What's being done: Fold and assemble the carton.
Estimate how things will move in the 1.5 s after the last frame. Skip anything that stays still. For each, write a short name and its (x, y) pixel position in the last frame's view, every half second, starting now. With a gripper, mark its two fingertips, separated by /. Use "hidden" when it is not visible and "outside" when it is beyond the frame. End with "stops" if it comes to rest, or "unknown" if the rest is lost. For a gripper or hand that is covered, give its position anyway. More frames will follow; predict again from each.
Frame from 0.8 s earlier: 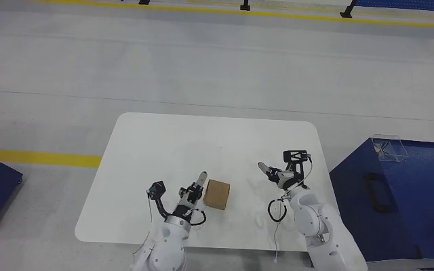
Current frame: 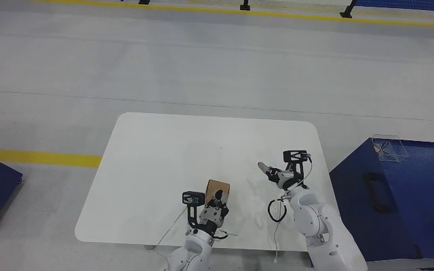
robot's left gripper: (224, 192)/(225, 192) (222, 191)/(222, 191) (220, 190)/(221, 190) (219, 184)/(219, 184)

